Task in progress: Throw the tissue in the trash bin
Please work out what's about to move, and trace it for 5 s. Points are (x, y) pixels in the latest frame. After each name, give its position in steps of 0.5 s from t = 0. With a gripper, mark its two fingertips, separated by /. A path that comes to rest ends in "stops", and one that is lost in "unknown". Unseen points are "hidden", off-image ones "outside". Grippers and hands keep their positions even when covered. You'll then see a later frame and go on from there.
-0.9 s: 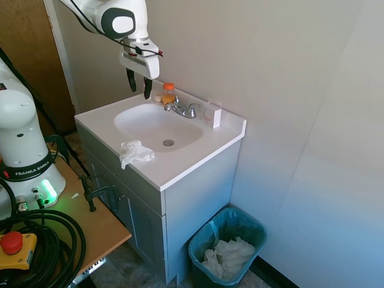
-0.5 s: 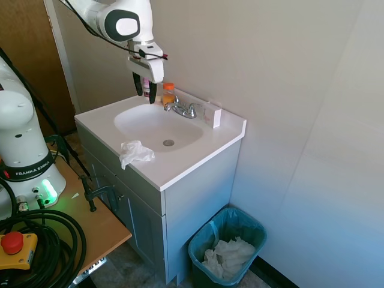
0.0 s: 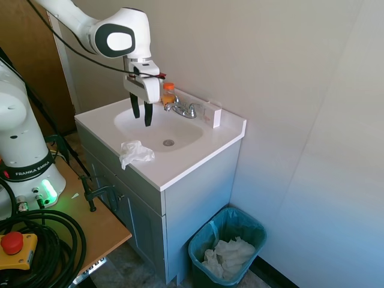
crumpled white tissue: (135, 153) (135, 153) (134, 153) (135, 153) (138, 152) (141, 148) (162, 127) (196, 119) (231, 157) (245, 178) (225, 216)
robot gripper: (137, 118)/(148, 126) (135, 132)/(146, 140) (134, 146)/(145, 155) (136, 148)/(146, 157) (139, 149)/(145, 155) (142, 145)/(145, 149) (164, 122)/(166, 126) (198, 114)/(200, 118) (233, 155)/(234, 159) (246, 176)/(248, 179) (245, 176)/(247, 182)

